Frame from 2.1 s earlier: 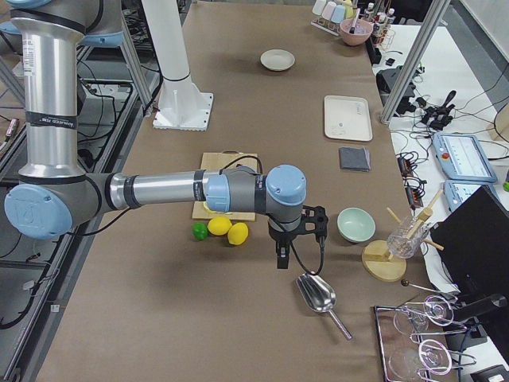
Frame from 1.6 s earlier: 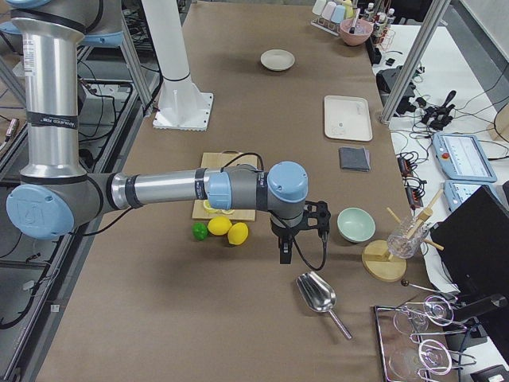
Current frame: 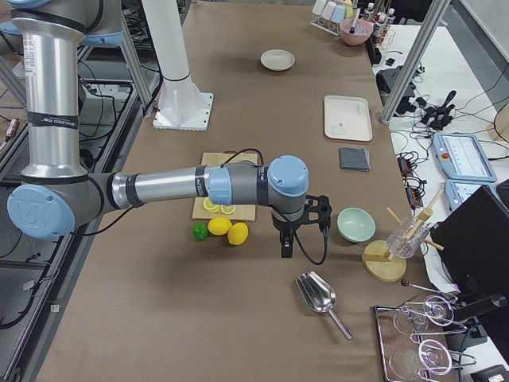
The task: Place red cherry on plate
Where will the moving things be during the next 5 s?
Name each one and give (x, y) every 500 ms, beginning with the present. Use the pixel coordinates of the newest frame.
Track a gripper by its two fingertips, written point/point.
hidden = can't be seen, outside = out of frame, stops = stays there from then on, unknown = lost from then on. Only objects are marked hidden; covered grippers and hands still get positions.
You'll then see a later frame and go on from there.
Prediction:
robot's left gripper: outside outside outside outside outside (291, 1)/(289, 6) (290, 24)/(289, 29) (286, 43)/(285, 48) (285, 46)/(284, 51) (283, 50)/(281, 54) (280, 54)/(279, 56)

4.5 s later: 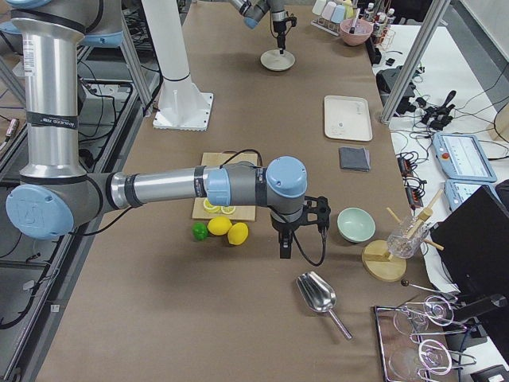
round cream plate: (278, 60) (278, 60) (279, 60) (277, 67) (273, 83) (269, 98) (266, 109) (269, 110) stops
robot's left gripper: (283, 50)/(281, 54) (280, 54)/(279, 56) (277, 55)/(277, 55) (289, 50)/(289, 50) (299, 60)/(299, 60) (278, 83)/(278, 83) (263, 100)/(263, 100) (266, 99)/(266, 99) (270, 95)/(270, 96) (270, 90)/(271, 94) (281, 77)/(280, 84)
robot's right gripper: (286, 225)/(286, 253) (285, 225)/(285, 254) (285, 225)/(285, 254) (285, 225)/(285, 254) (285, 224)/(285, 253) (285, 224)/(285, 253) (285, 222)/(286, 250) (286, 219)/(287, 247) (286, 217)/(287, 245) (288, 198)/(289, 224) (281, 167)/(283, 189)

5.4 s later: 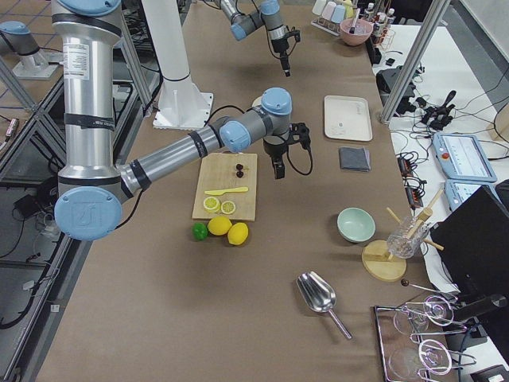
dark red cherry pair: (239, 170) (239, 170) (239, 170) (239, 170) (239, 170) (239, 170) (239, 170) (243, 160) (250, 137) (257, 115) (262, 105)
robot's left gripper: (288, 70)/(288, 77) (294, 63)/(295, 70) (295, 59)/(297, 66) (294, 59)/(296, 66) stops
robot's right gripper: (272, 158)/(278, 178) (260, 153)/(269, 170) (253, 159)/(265, 174) (245, 160)/(258, 175) (237, 165)/(250, 180) (236, 167)/(247, 180) (239, 172)/(244, 178) (242, 170)/(245, 174) (250, 146)/(253, 150) (259, 114)/(261, 118) (264, 105)/(266, 108)

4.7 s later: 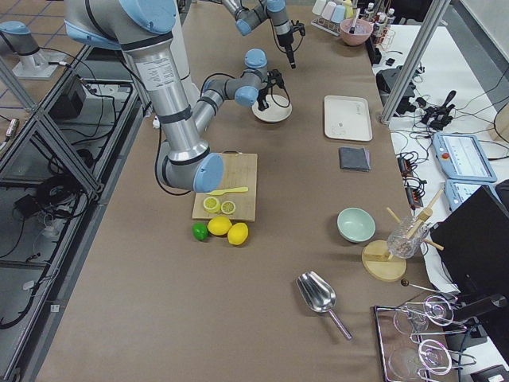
robot's left gripper: (291, 61)/(293, 69) (291, 61)/(293, 69) (290, 61)/(292, 68) (290, 59)/(292, 67) (291, 46)/(291, 54) (296, 16)/(293, 24) outside/(294, 0) outside stops
robot's right gripper: (261, 108)/(263, 112) (265, 105)/(267, 109) (264, 107)/(267, 112) (264, 97)/(269, 110) (273, 92)/(278, 106) (287, 126)/(294, 141) (299, 183)/(307, 204) (291, 230)/(295, 257) (277, 246)/(278, 275) (278, 245)/(279, 275) (281, 243)/(282, 272)

